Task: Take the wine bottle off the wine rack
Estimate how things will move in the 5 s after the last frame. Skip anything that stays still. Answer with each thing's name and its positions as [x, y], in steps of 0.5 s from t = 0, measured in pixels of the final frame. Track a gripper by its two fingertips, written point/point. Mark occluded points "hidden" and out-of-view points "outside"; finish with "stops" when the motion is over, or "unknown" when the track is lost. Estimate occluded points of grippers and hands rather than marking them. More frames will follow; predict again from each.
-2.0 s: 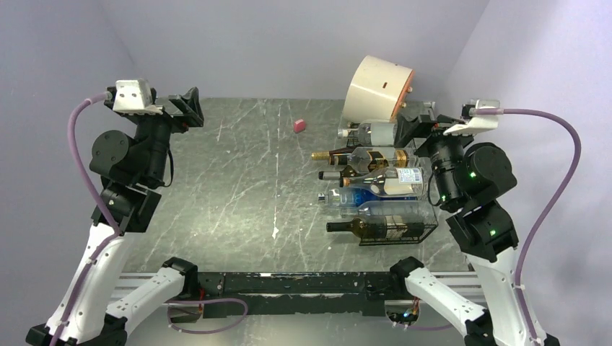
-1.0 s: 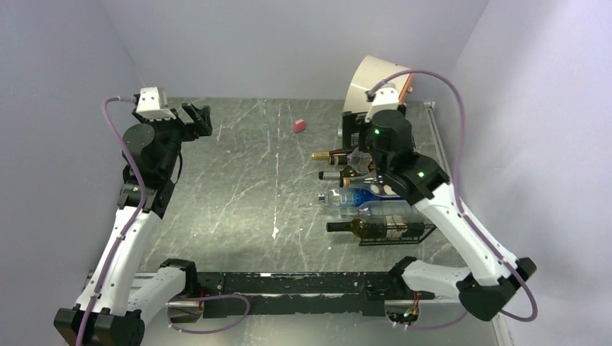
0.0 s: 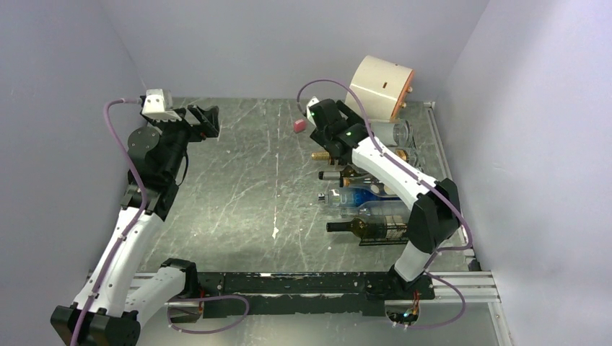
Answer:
clear bottle with silver cap: [379, 134] [379, 134] [379, 134] [377, 131] [370, 128] hidden hidden [273, 129] [251, 139] stops
robot's left gripper: [187, 108]/[217, 106] [194, 112]/[223, 110] [191, 111]/[220, 108] [192, 111]/[220, 108] [194, 113]/[222, 110] [195, 113]/[223, 110] [196, 113]/[225, 111] [163, 109]/[195, 100] [164, 111]/[196, 103] [167, 110]/[200, 104] [170, 115]/[202, 108]
robot's right gripper: [342, 140]/[358, 121] [343, 140]/[353, 121] [350, 141]/[356, 124] [351, 128]/[352, 121] [345, 123]/[349, 115] [343, 115]/[349, 107] [303, 103]/[310, 95] [263, 104]/[270, 100] [243, 117]/[250, 113] [236, 119]/[249, 112] [240, 100]/[265, 83]

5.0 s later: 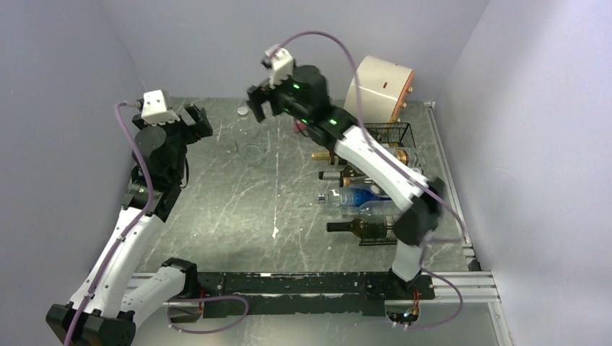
clear bottle with black and gold label: [377, 159] [377, 159] hidden hidden [377, 159] [377, 159] [377, 159] [377, 157] [370, 150] hidden [305, 138]
robot's left gripper: [170, 115]/[203, 108] [177, 112]/[208, 107] [186, 109]/[215, 109] [194, 112]/[224, 117] [198, 129]/[228, 135] [195, 128]/[226, 133] [197, 128]/[227, 134] [194, 128]/[224, 133] [183, 127]/[214, 130] [176, 128]/[208, 127] [173, 128]/[205, 127]
robot's right gripper: [247, 101]/[272, 83] [311, 137]/[336, 111] [321, 162]/[340, 135] [324, 175]/[338, 150] [335, 171]/[342, 147] [341, 169]/[345, 150] [341, 168]/[344, 149] [342, 161]/[343, 153] [335, 142]/[338, 134] [336, 116]/[343, 109] [298, 120]/[305, 113]

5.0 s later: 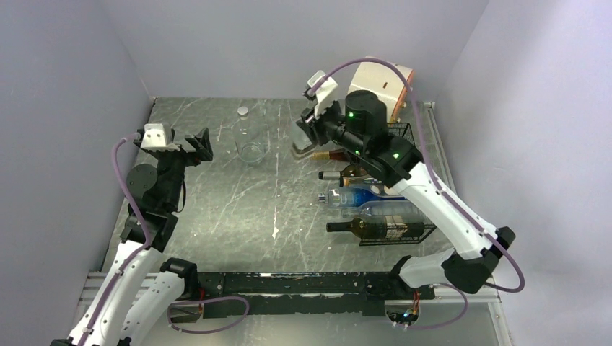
clear bottle with black and gold label: [305, 138] [258, 164] [248, 149] [243, 149] stops
robot's left gripper: [173, 128]/[205, 127] [166, 129]/[198, 126] [163, 131]/[195, 126] [160, 134]/[192, 127] [160, 135]/[192, 128] [159, 136]/[191, 128] [166, 136]/[197, 129] stops
robot's right gripper: [297, 120]/[304, 113] [250, 143]/[258, 138] [242, 128]/[250, 125] [231, 131]/[239, 129] [233, 130]/[241, 128] [224, 130]/[245, 123] [272, 153]/[300, 131] [336, 194]/[351, 165] [351, 194]/[358, 168] [347, 194]/[350, 171] [352, 187]/[355, 172]

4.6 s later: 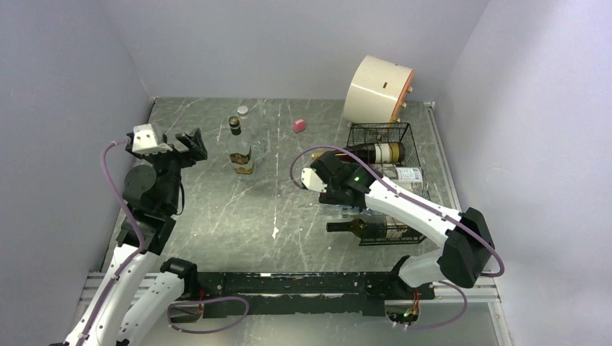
clear corked bottle with white label: [387, 182] [387, 179] [386, 177] [379, 169] [361, 157] [327, 161] [260, 198] [243, 185] [241, 180] stops
robot's right gripper: [349, 191]/[352, 171] [352, 185]/[354, 173] [357, 170]/[361, 161] [366, 156]/[373, 149] [364, 123]/[374, 117] [313, 127]/[321, 121] [248, 178]/[254, 171] [231, 164]/[237, 158] [230, 160]/[237, 152] [229, 147]/[253, 121] [326, 206]/[341, 174]

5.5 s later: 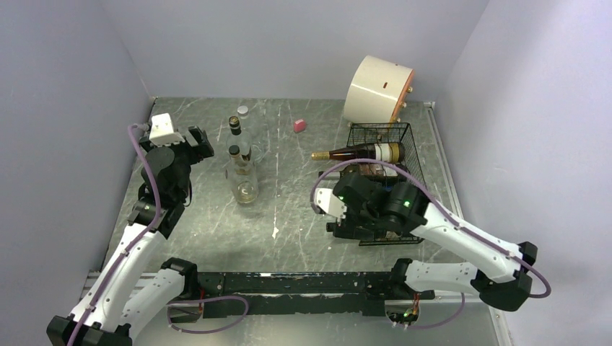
clear unlabelled wine bottle: hidden hidden hidden hidden hidden hidden [256, 197] [247, 201] [242, 200] [237, 198] [235, 198]
robot's right gripper: [358, 225]/[362, 193] [353, 225]/[352, 198] [359, 222]/[358, 203] [356, 213]/[355, 200] [351, 186]/[353, 177] [334, 168]/[339, 158] [253, 171]/[256, 161] [224, 184]/[227, 176] [220, 186]/[224, 178] [219, 188]/[227, 174] [234, 191]/[247, 162]

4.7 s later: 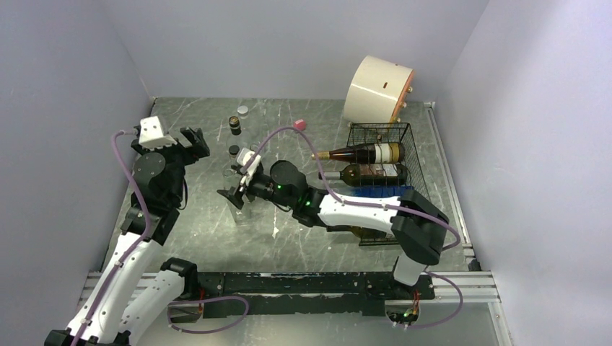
dark green wine bottle: [380, 227] [380, 227] [380, 227] [380, 227] [380, 227] [380, 227] [362, 227] [343, 226] [328, 223] [299, 199] [284, 160]
robot's right gripper: [218, 190]/[230, 167] [260, 196]/[273, 167] [312, 217]/[325, 186] [334, 242]/[337, 214] [344, 241]/[342, 216] [344, 231]/[343, 219] [336, 228]/[335, 220] [320, 222]/[320, 214] [296, 222]/[297, 214] [277, 194]/[280, 185] [280, 138]/[286, 133]

